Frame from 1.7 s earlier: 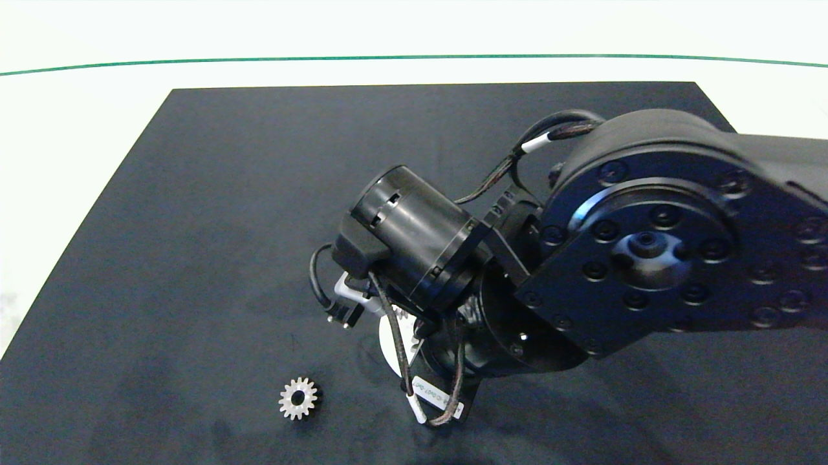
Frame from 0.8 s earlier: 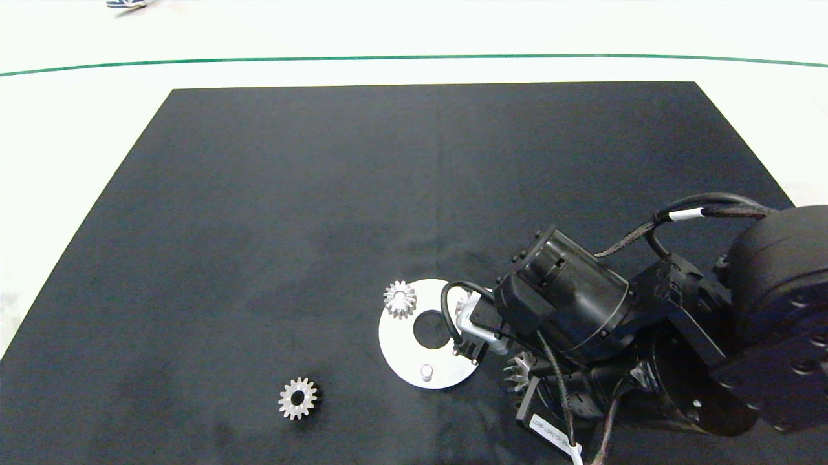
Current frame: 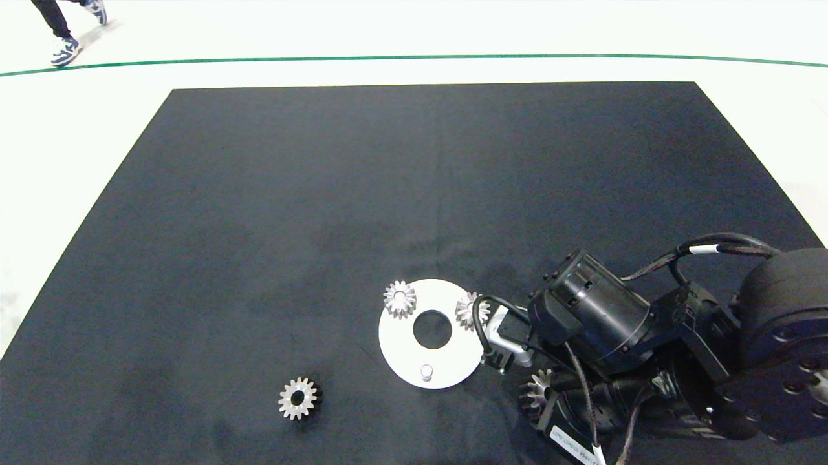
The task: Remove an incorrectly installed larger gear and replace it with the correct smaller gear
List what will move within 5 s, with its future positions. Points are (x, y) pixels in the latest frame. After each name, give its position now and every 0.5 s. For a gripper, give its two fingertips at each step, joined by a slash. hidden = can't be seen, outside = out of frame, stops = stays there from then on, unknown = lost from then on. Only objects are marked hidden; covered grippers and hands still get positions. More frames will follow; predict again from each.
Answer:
robot's left gripper: outside outside outside outside outside outside outside/(39, 340) (21, 359)/(137, 366) (158, 346)/(272, 336) (224, 369)/(319, 377) (239, 381)/(329, 390)
robot's right gripper: (543, 394)/(543, 394) (546, 400)/(546, 400) (528, 441)/(562, 363) (525, 428)/(562, 351) (562, 344)/(618, 278) (639, 293)/(713, 251) (677, 285)/(765, 250) (670, 288)/(756, 251) (685, 294)/(768, 255) (683, 298)/(766, 258) (680, 300)/(762, 260)

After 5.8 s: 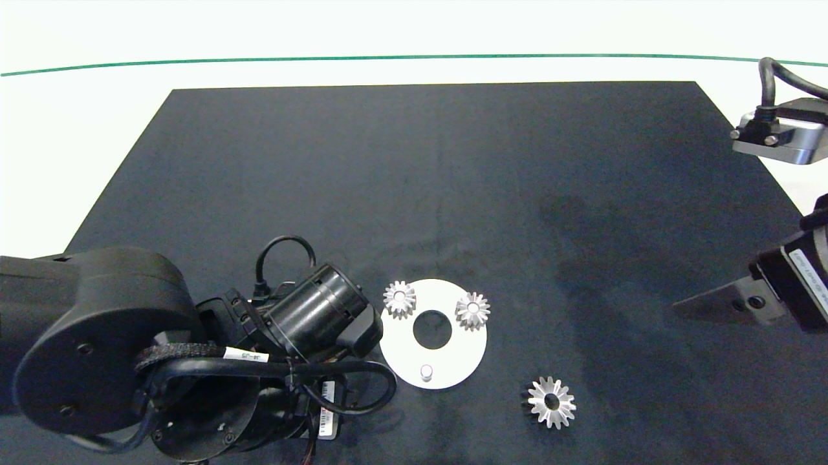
robot's left gripper: (263, 393)/(343, 399) (268, 389)/(333, 392) (276, 389)/(329, 392) (284, 389)/(323, 391) (291, 390)/(317, 390) (298, 393)/(314, 393) (301, 395)/(310, 395) (317, 388)/(320, 389) (333, 402)/(336, 403) (352, 397)/(354, 399) (374, 382)/(377, 385)
robot's right gripper: (676, 301)/(759, 261) (676, 303)/(758, 262) (672, 303)/(754, 263) (671, 304)/(753, 264) (671, 305)/(753, 265) (671, 305)/(752, 265) (671, 305)/(753, 265) (675, 303)/(757, 263) (686, 302)/(768, 261) (709, 306)/(788, 260) (755, 315)/outside

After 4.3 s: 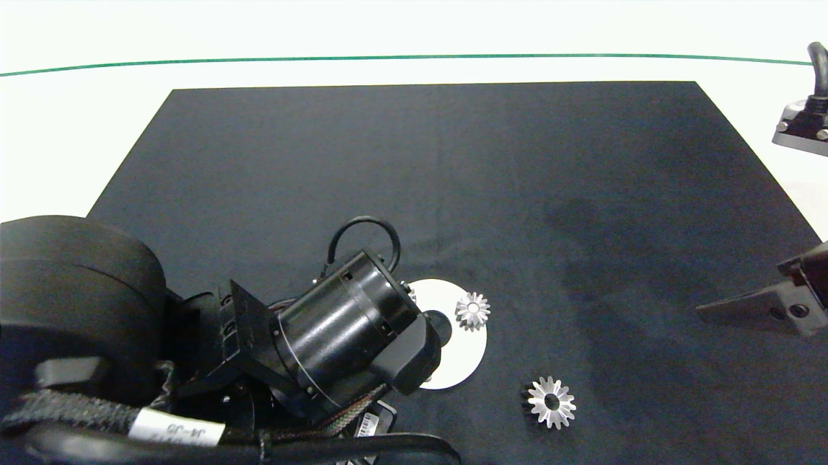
robot's left gripper: (346, 396)/(349, 397) (364, 390)/(366, 392) (399, 367)/(401, 370) (417, 357)/(419, 359) (427, 360)/(429, 362) (435, 364)/(438, 366) (436, 362)/(438, 364) (430, 358)/(432, 361) stops
robot's right gripper: (699, 304)/(779, 260) (737, 309)/(815, 258) (777, 316)/outside (796, 313)/outside (796, 313)/outside (796, 313)/outside (793, 315)/outside stops

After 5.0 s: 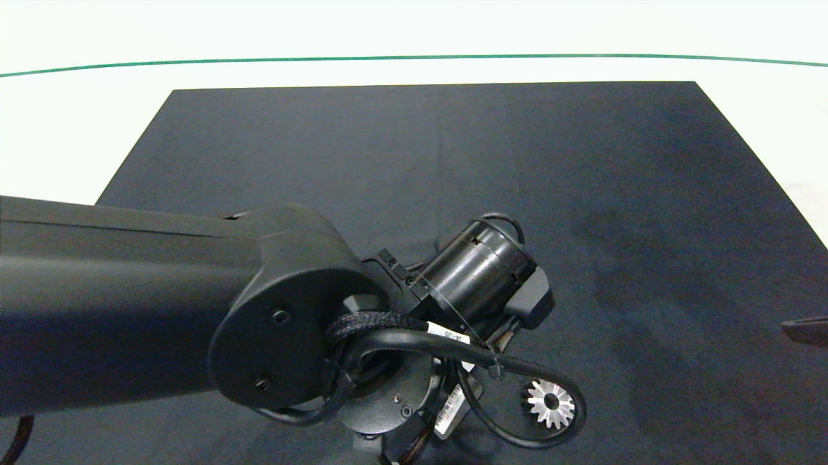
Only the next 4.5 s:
robot's left gripper: (425, 357)/(427, 359) (430, 355)/(432, 357) (424, 359)/(427, 361) (417, 356)/(419, 358) (417, 357)/(419, 359) (386, 331)/(451, 391) (370, 326)/(437, 383) (258, 300)/(334, 329) (129, 280)/(243, 276) (88, 270)/(212, 258)
robot's right gripper: (790, 320)/outside (790, 320)/outside (790, 321)/outside (789, 324)/outside (788, 324)/outside (788, 326)/outside (789, 325)/outside (784, 322)/outside (778, 316)/outside (754, 307)/outside

